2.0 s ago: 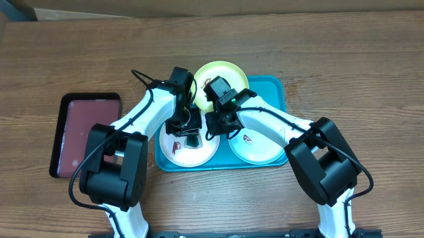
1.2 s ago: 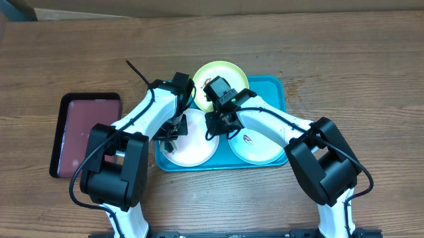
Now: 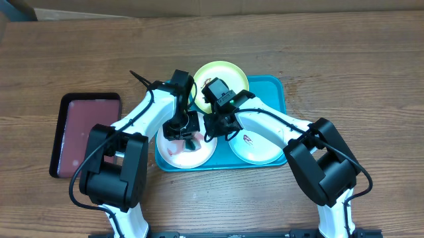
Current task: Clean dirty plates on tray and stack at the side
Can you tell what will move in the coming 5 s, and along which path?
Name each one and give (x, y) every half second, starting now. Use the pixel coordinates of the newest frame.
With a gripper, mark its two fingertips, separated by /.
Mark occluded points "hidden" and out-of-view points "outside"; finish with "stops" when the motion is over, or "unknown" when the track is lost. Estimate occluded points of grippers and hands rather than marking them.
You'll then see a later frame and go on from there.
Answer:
white plate: (187, 139) (187, 139) (188, 132) (187, 108) (186, 89) (183, 99) (185, 99) (194, 84) (197, 81) (225, 91) (290, 92)
green and white sponge: (191, 143) (165, 141) (143, 121) (112, 119) (99, 123) stops
robot's left gripper: (186, 138)/(187, 138) (157, 145)/(157, 145) (143, 100)/(143, 99) (99, 113)/(99, 113) (91, 117)/(91, 117) (92, 117)/(92, 117) stops
robot's right gripper: (214, 131)/(216, 130) (214, 131)/(214, 131) (215, 125)/(215, 125) (217, 102)/(218, 102) (205, 81)/(205, 81) (205, 95)/(205, 95) (241, 91)/(241, 91) (224, 84)/(224, 84) (221, 78)/(221, 78) (235, 88)/(235, 88) (348, 86)/(348, 87)

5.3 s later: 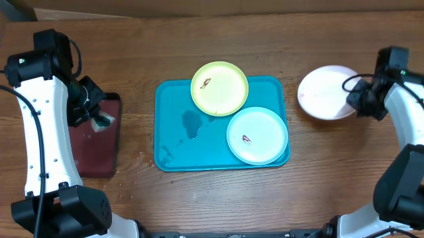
white plate: (329, 93) (323, 99) (320, 103) stops
yellow plate: (219, 89) (219, 89) (219, 89) (219, 89) (231, 85) (231, 85) (231, 85) (219, 85) (203, 99) (193, 111) (188, 117)
robot's right gripper: (355, 109)/(355, 109) (335, 108)/(347, 116) (255, 82)/(274, 81) (235, 89)/(251, 91) (231, 94)/(246, 98) (246, 75)/(264, 83) (250, 91)/(262, 99) (241, 91)/(246, 94) (222, 106)/(227, 106) (218, 117)/(227, 118) (218, 116)/(218, 116)

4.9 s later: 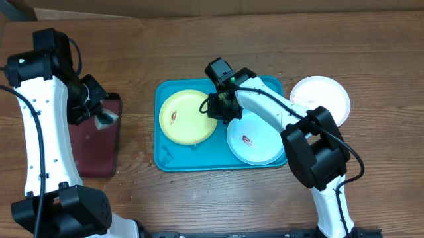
yellow plate: (188, 117) (190, 117) (192, 122) (192, 124) (190, 126) (189, 128) (188, 128) (189, 125) (189, 118) (188, 90) (190, 79)
green and white sponge: (106, 119) (130, 112) (178, 117) (188, 123) (188, 120) (189, 117) (180, 114) (158, 111) (136, 109) (116, 109) (109, 109)
robot's left gripper: (99, 112)/(99, 112) (126, 104)/(126, 104) (178, 112)/(178, 112) (186, 120)/(186, 119) (172, 124)/(172, 124) (164, 105)/(164, 105) (192, 123)/(192, 123) (151, 132)/(152, 132) (135, 98)/(135, 98) (103, 102)/(104, 102) (103, 103)/(104, 103)
robot's right gripper: (218, 117)/(218, 117) (219, 116)/(220, 116) (222, 122)/(222, 122) (221, 122)/(221, 122) (218, 124)/(218, 124) (218, 124)/(218, 124) (218, 124)/(218, 124) (213, 126)/(213, 126) (219, 107)/(219, 107) (220, 81)/(220, 81) (212, 75)/(212, 75)

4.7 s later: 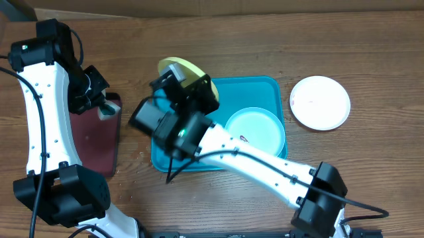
yellow plate: (188, 81) (190, 78) (228, 79) (301, 99) (322, 105) stops
light blue plate: (254, 136) (254, 136) (254, 136) (254, 136) (254, 136) (254, 136) (254, 136) (254, 136) (253, 136) (246, 136) (231, 134)
robot's right gripper: (210, 79)/(210, 79) (212, 74)/(212, 74) (251, 78)/(251, 78) (349, 108)/(349, 108) (339, 113)/(352, 120) (277, 111)/(292, 111) (263, 117)/(278, 109) (263, 117)/(276, 110) (264, 121)/(277, 114) (265, 123)/(266, 123) (241, 126)/(254, 124)

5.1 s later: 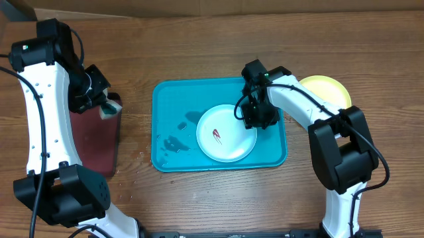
light blue plate: (227, 133) (227, 133) (223, 128) (198, 126) (192, 128) (191, 129) (189, 129) stops
green and white sponge: (110, 109) (110, 109) (121, 104) (175, 113) (193, 127) (193, 133) (187, 125) (184, 114) (188, 123) (150, 121) (186, 128)
robot's left gripper: (104, 102)/(104, 102) (104, 102)/(104, 102) (117, 98)/(117, 98) (173, 106)/(173, 106) (194, 121)/(194, 121) (190, 129)/(190, 129) (165, 131)/(165, 131) (184, 104)/(184, 104) (186, 121)/(186, 121) (149, 116)/(149, 116) (189, 121)/(189, 121)
robot's right gripper: (247, 128)/(260, 126) (252, 131)/(261, 130) (250, 128)/(250, 128) (227, 127)/(227, 127) (220, 129)/(220, 129) (220, 129)/(220, 129) (218, 130)/(218, 130) stops

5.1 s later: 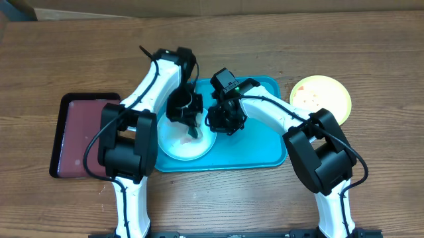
light blue plate: (186, 132) (186, 132) (192, 131) (194, 116) (187, 91) (183, 81) (215, 76) (290, 76) (329, 90) (321, 102) (321, 102)
green and white sponge: (194, 130) (192, 139) (160, 121) (118, 113) (83, 124) (85, 132) (86, 132) (86, 131) (86, 130) stops
robot's left gripper: (192, 125)/(193, 125) (189, 135)/(189, 135) (149, 134)/(149, 134) (97, 96)/(97, 96) (73, 121)/(74, 121) (79, 128)/(79, 128) (79, 128)/(79, 128) (79, 128)/(79, 127) (78, 126)/(78, 126) (77, 123)/(77, 123) (82, 122)/(82, 122)
robot's right gripper: (216, 132)/(216, 132) (216, 132)/(216, 132) (218, 134)/(218, 134) (229, 111)/(230, 111) (210, 82)/(210, 82) (203, 74)/(203, 74) (225, 76)/(225, 76) (339, 81)/(339, 81) (356, 105)/(356, 105) (327, 103)/(346, 115) (264, 103)/(286, 107)

